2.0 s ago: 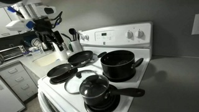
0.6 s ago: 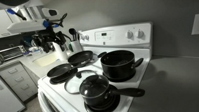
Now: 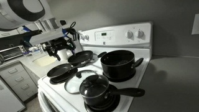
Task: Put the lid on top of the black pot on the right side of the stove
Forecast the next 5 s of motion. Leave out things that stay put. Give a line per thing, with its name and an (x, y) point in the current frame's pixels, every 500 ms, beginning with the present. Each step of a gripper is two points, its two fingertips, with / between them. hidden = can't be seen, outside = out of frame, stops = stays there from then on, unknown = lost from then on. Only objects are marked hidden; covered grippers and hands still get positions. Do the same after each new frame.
large glass lid with black handle: (81, 82) (81, 82) (81, 82) (81, 82) (81, 82) (81, 82) (82, 81) (81, 80) (79, 76) (76, 69) (75, 61)
gripper: (74, 55)/(61, 60) (80, 64)/(67, 68) (82, 71)/(69, 75) (85, 74)/(72, 77) (86, 72)/(74, 76) (86, 73)/(75, 76) (84, 74)/(77, 76) (82, 75)/(78, 76) (81, 71)/(76, 73) (79, 62)/(74, 63) (77, 54)/(72, 55)

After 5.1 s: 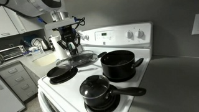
large glass lid with black handle: (75, 59) (89, 56) (104, 52) (117, 48) (117, 48) (116, 49) (116, 50) (116, 54) (116, 56) (115, 59) (117, 60)
gripper: (78, 53)/(73, 54) (91, 47)/(85, 49) (107, 43)/(101, 45) (118, 41)/(112, 43) (119, 41)/(113, 42) (119, 41)/(114, 42) (117, 45)/(112, 46) (118, 49)/(113, 50) (118, 50)/(113, 51) (117, 54)/(111, 54) (118, 55)/(113, 55)

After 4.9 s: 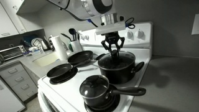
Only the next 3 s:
gripper: (118, 55)/(113, 55) (118, 55)/(113, 55) (119, 52)/(114, 53) (119, 51)/(114, 52) (120, 48)/(111, 50) (116, 35)/(103, 40) (110, 27)/(96, 32)

